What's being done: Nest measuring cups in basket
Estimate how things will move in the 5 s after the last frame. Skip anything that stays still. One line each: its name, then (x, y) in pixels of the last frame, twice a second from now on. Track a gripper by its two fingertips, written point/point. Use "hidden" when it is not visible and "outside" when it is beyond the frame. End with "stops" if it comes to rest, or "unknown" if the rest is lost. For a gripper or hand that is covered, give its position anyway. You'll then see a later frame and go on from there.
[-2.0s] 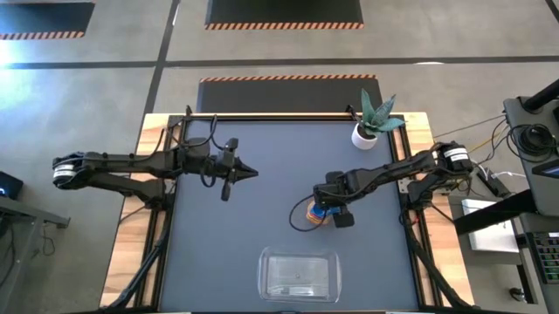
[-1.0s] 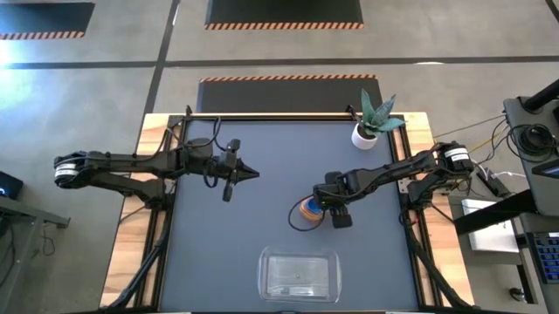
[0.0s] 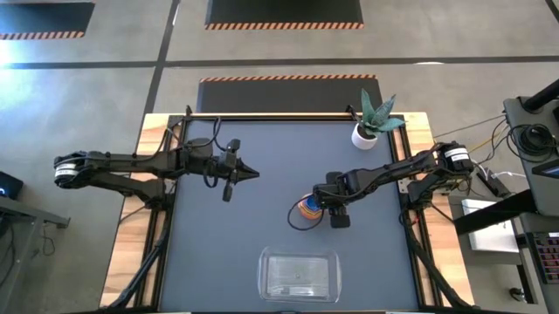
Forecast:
stack of colorful measuring cups: (315, 207) (315, 206) (315, 206) (314, 207) (312, 206) (311, 204) (313, 203) (313, 202) (312, 205) (306, 219) (296, 252)
robot's right gripper: (331, 208)/(330, 200) (330, 211)/(330, 200) (327, 216)/(327, 200) (324, 214)/(323, 200) (324, 210)/(323, 201) (324, 209)/(324, 202) (326, 210)/(326, 203) (327, 207)/(327, 200) (327, 208)/(327, 201) (321, 223)/(321, 216) (309, 257)/(308, 249)

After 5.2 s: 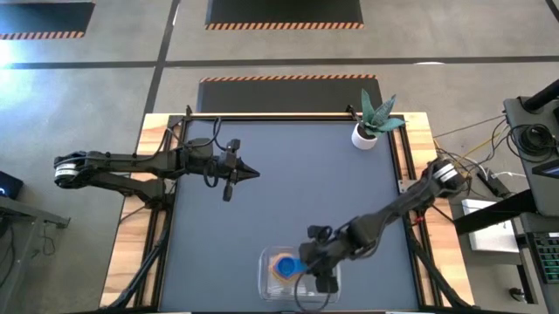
robot's left gripper: (260, 174)/(260, 174) (260, 174)/(260, 174) (259, 175)/(259, 175) (258, 174)/(258, 174) (233, 170)/(233, 170) (215, 158)/(215, 158) (205, 151)/(205, 151) (212, 158)/(212, 158) (215, 162)/(215, 162) stops
robot's right gripper: (308, 270)/(307, 262) (309, 275)/(308, 267) (309, 279)/(309, 265) (309, 279)/(306, 262) (322, 226)/(320, 217) (355, 178)/(355, 178) (368, 181)/(368, 181) (361, 191)/(361, 191) (354, 199)/(354, 199) stops

